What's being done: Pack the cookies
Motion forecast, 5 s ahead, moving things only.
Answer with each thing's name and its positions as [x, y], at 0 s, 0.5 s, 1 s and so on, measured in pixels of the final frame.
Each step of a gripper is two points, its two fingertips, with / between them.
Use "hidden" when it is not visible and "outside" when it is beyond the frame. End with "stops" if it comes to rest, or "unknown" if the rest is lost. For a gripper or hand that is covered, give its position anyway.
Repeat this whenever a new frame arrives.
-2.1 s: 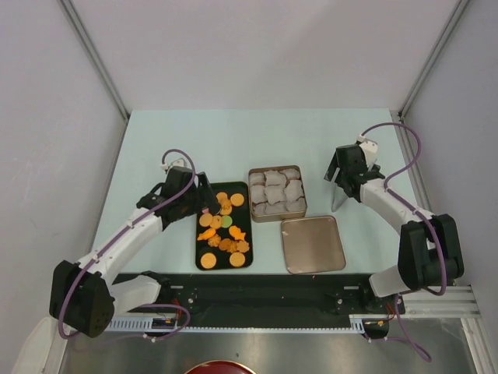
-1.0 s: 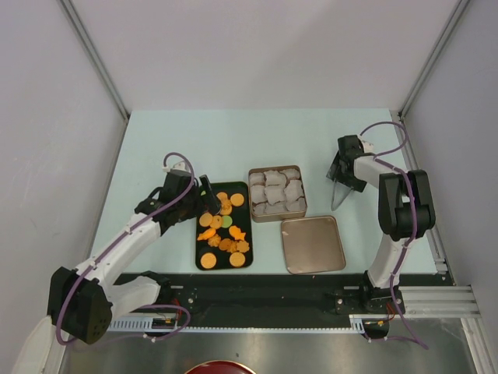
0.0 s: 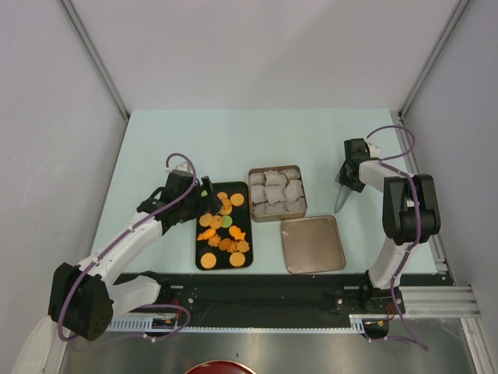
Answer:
metal tongs: [345, 184] [342, 175] [332, 154] [313, 167] [302, 177] [290, 190] [277, 205] [255, 223] [244, 227] [237, 221] [233, 219]
robot's left gripper: [198, 213]/[221, 204] [200, 214]/[223, 205] [203, 215]/[226, 207] [212, 215]/[236, 209] [212, 214]/[236, 208] [198, 213]/[222, 206] [191, 217]/[217, 210] [184, 213]/[209, 205] [178, 217]/[203, 208] [174, 219]/[198, 208] [175, 220]/[199, 210]
robot's right gripper: [343, 182]/[354, 188] [343, 180]/[347, 181] [331, 153]/[331, 153] [311, 171]/[311, 171] [301, 177]/[301, 177] [285, 193]/[291, 191] [271, 208]/[281, 203] [251, 227]/[263, 218] [242, 233]/[254, 222] [234, 226]/[246, 214] [231, 223]/[243, 212]

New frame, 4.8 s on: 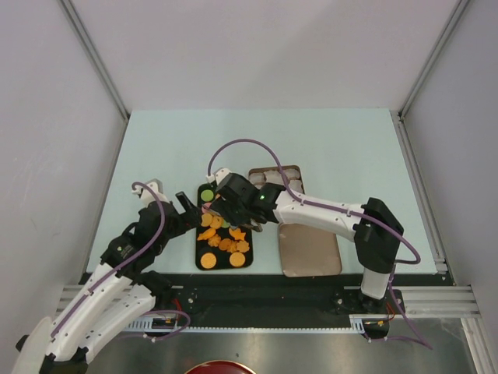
metal tongs: [233, 218] [233, 220] [231, 222] [232, 221] [232, 219] [232, 221] [235, 220] [232, 214] [230, 212] [232, 214] [238, 206]
robot's right gripper: [230, 221]/[242, 210] [229, 223]/[240, 212] [226, 224]/[237, 212] [231, 225]/[241, 215] [230, 221]/[237, 214] [227, 224]/[234, 217] [233, 222]/[241, 215] [232, 216]/[242, 207] [228, 221]/[238, 210] [231, 220]/[239, 212] [236, 211]/[243, 204]

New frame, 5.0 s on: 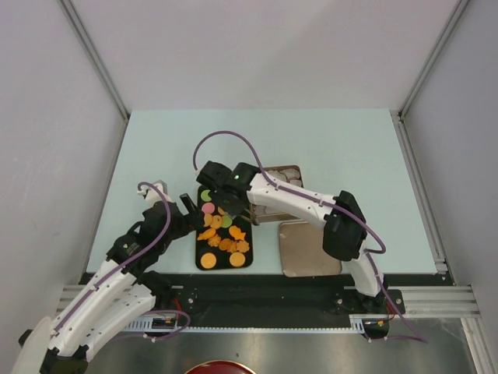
metal tongs: [236, 206] [261, 196] [287, 186] [287, 192] [286, 197] [288, 196] [280, 197] [255, 210] [246, 208] stops
robot's right gripper: [236, 212]/[243, 205] [250, 191]/[259, 185] [285, 188]/[295, 184] [283, 196]/[292, 192] [286, 202]/[295, 199] [284, 203]/[296, 198] [282, 200]/[295, 195] [250, 215]/[262, 207] [238, 216]/[249, 208] [244, 212]/[255, 203] [245, 212]/[255, 204]

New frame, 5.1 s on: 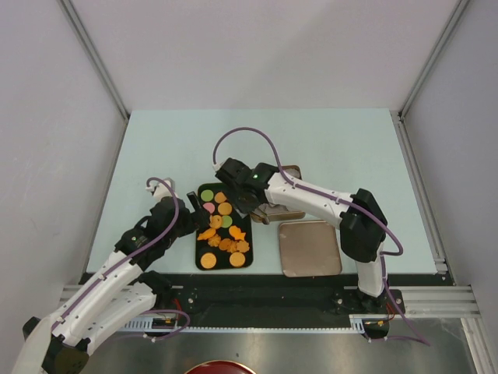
metal tongs: [245, 206] [244, 206] [257, 189] [293, 182] [292, 185] [289, 185] [285, 185] [285, 182] [276, 183] [255, 194] [247, 198]
orange flower-shaped cookie: hidden hidden hidden hidden [277, 170] [276, 171] [272, 176] [269, 178] [268, 178] hidden hidden
robot's right gripper: [244, 212]/[254, 204] [245, 209]/[249, 206] [254, 188]/[260, 185] [291, 185]/[296, 183] [289, 188]/[294, 186] [289, 190]/[294, 188] [283, 189]/[294, 185] [283, 184]/[294, 180] [284, 182]/[292, 179] [256, 195]/[266, 189] [244, 207]/[256, 198]

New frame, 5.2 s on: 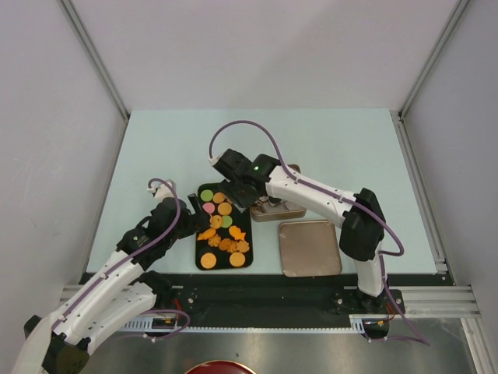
metal tongs: [245, 199] [247, 199] [245, 200] [233, 202] [232, 209] [232, 214] [236, 216] [237, 210] [263, 191] [298, 186] [301, 192]
orange round cookie: [225, 209] [225, 209] [225, 209] [225, 209] [225, 209] hidden hidden [220, 202] [230, 185] hidden [289, 180]
robot's right gripper: [243, 206]/[254, 196] [247, 203]/[258, 193] [246, 201]/[258, 192] [233, 208]/[245, 197] [238, 216]/[249, 206] [232, 222]/[243, 211] [236, 224]/[246, 216] [237, 214]/[245, 208] [265, 184]/[274, 180] [298, 192]/[307, 188] [302, 196]/[311, 193]

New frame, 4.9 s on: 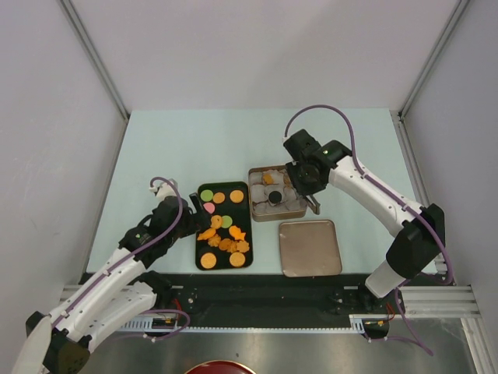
metal tongs: [301, 192] [302, 192] [301, 188] [264, 207] [249, 227] [247, 236] [249, 238] [263, 208] [282, 180] [290, 182] [289, 200]
orange round cookie: [289, 180] hidden [293, 193] hidden hidden [293, 193] [293, 193] [293, 193] [293, 193] [293, 193] hidden
orange fish-shaped cookie: [237, 233] [237, 233] [237, 233] [237, 233] [237, 233] [237, 233] [236, 233] [249, 197] [270, 171] [280, 180] [277, 198]
robot's right gripper: [300, 196]/[310, 193] [301, 196]/[312, 193] [299, 194]/[312, 189] [261, 211]/[272, 203] [246, 235]/[256, 225] [248, 244]/[258, 234] [250, 243]/[257, 236] [256, 216]/[263, 211] [291, 173]/[300, 171] [287, 188]/[295, 185] [283, 207]/[290, 203]

